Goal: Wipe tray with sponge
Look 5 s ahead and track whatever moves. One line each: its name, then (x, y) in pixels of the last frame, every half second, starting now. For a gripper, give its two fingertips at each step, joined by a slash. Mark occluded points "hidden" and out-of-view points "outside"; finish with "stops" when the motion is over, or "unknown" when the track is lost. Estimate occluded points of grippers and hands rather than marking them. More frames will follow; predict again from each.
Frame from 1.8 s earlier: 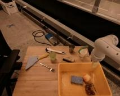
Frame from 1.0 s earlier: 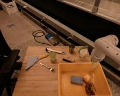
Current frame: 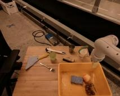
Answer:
robot's right gripper: (93, 68)/(90, 57) (93, 68)/(90, 57) (91, 67)/(88, 56) (87, 74)/(81, 63) (86, 82)/(79, 70) (84, 81)/(78, 69) (81, 82)/(76, 72) (80, 83)/(75, 74) (80, 84)/(76, 75) (79, 81)/(77, 77) (78, 81)/(78, 80)

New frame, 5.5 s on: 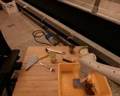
blue-grey sponge: (79, 83) (75, 82) (73, 82) (76, 84) (77, 80) (77, 83) (77, 84) (78, 80) (71, 81) (74, 82) (77, 80)
orange peach: (88, 78) (88, 78) (88, 77) (87, 77) (87, 77) (87, 77) (88, 77) (90, 77) (93, 78) (92, 78) (92, 78)
robot's right gripper: (80, 80)/(79, 79) (77, 77)/(77, 76) (72, 80)/(72, 79) (78, 82)/(78, 81) (77, 76)/(76, 76) (74, 81)/(73, 80) (78, 81)/(78, 81) (80, 76)/(79, 76) (72, 78)/(72, 77) (73, 80)/(72, 79) (78, 77)/(78, 76)

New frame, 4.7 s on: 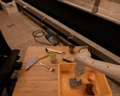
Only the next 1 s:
blue-grey sponge: (76, 82) (77, 78) (71, 80)
robot's right gripper: (76, 79)/(76, 79) (78, 76)/(77, 75) (71, 77)/(71, 76)

